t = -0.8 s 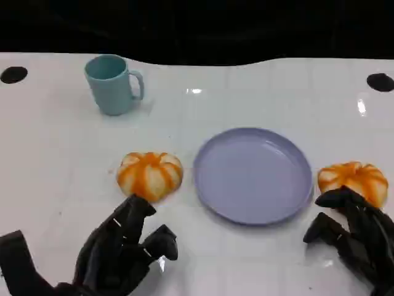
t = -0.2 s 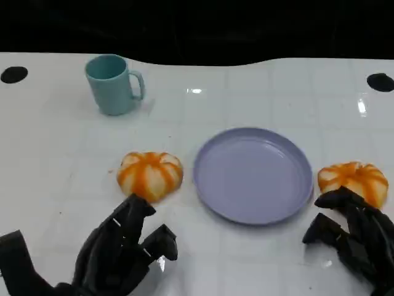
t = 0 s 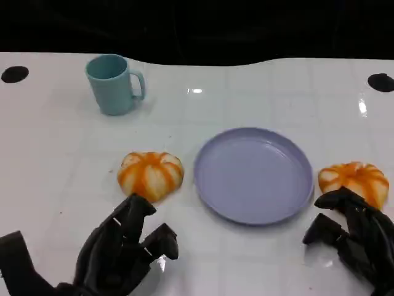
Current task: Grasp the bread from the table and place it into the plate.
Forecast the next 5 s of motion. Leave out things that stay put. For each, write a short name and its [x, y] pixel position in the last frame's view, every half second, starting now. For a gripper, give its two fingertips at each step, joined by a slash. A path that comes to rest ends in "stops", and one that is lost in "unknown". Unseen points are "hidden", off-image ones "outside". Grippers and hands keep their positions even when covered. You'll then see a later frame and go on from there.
orange striped bread roll: [150, 176] [150, 176] [150, 176] [150, 176] [150, 176] [150, 176] [152, 175] [150, 167] [145, 152] [185, 147] [225, 142]
left gripper: [174, 257]/[155, 211] [185, 241]/[176, 193] [177, 215]/[183, 162] [162, 213]/[173, 150] [155, 207]/[168, 142] [152, 198]/[164, 144] [153, 193]/[165, 150] [151, 186]/[161, 154] [148, 174]/[155, 142] [183, 170]/[193, 137] [218, 165]/[231, 131]

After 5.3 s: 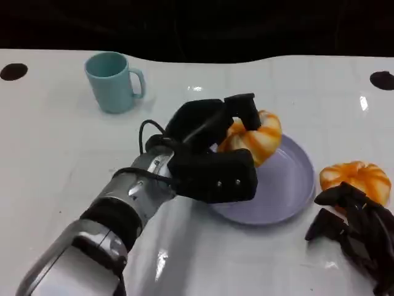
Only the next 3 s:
orange striped bread roll: [249, 139] [257, 155] [243, 184] stops
left gripper: [239, 163]/[254, 128] [244, 172]/[268, 141] [235, 174]/[261, 125] [231, 156]/[240, 112] [226, 138]/[219, 100] [189, 212]/[168, 165] [172, 250]/[151, 204]

